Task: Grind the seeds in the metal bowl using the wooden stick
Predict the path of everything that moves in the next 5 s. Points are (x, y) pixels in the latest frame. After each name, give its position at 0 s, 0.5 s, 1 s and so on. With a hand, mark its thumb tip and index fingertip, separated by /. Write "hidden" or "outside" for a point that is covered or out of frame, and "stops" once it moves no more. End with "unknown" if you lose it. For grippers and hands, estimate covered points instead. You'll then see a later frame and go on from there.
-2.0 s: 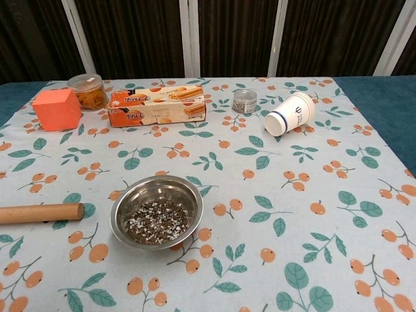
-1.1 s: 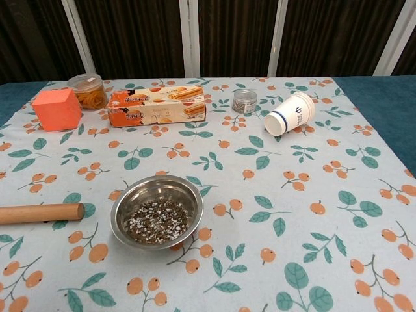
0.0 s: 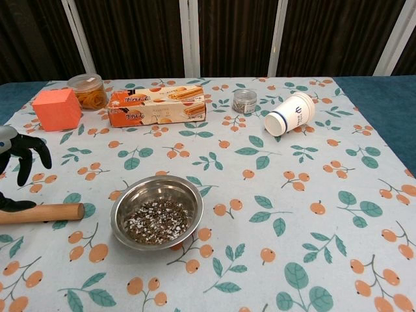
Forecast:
wooden stick: (38, 214) (38, 214) (38, 214) (38, 214) (37, 220) (39, 195) (54, 140) (96, 94) (142, 86) (168, 110) (181, 133)
five-fingered robot hand: (34, 204)/(49, 167) (39, 214)/(50, 184) (54, 221)/(65, 192) (64, 224)/(73, 200) (72, 222)/(73, 201) (81, 187)/(76, 165) (98, 106)/(86, 76) (132, 38)/(114, 9) (173, 30)/(152, 4) (196, 61)/(178, 23) (208, 87)/(195, 53)

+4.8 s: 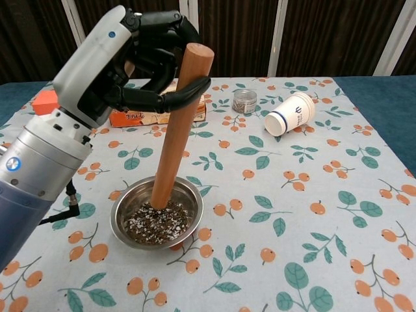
wooden stick: (181, 126) (181, 143) (182, 141) (183, 146) (181, 151) (178, 146) (176, 156) (170, 160) (170, 129) (124, 84) (69, 98)
metal bowl with seeds: (157, 213) (157, 213) (156, 213) (155, 213) (155, 213) (155, 213) (152, 213) (147, 214) stops
five-fingered robot hand: (209, 80)/(196, 44) (206, 98)/(194, 66) (208, 98)/(196, 64) (210, 106)/(199, 71) (210, 113)/(200, 78) (208, 107)/(197, 72) (208, 120)/(198, 86) (205, 126)/(196, 92) (203, 90)/(191, 50) (159, 50)/(145, 15) (109, 85)/(101, 56)

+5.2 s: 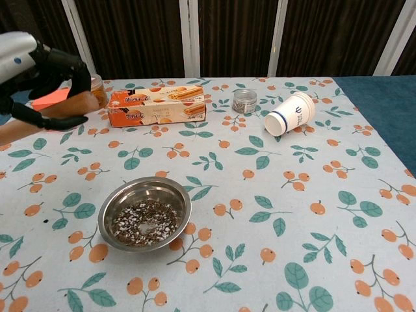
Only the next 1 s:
wooden stick: (44, 119) (42, 174) (47, 176)
five-fingered robot hand: (86, 119)/(83, 92) (81, 180)/(82, 159) (70, 181)/(83, 157)

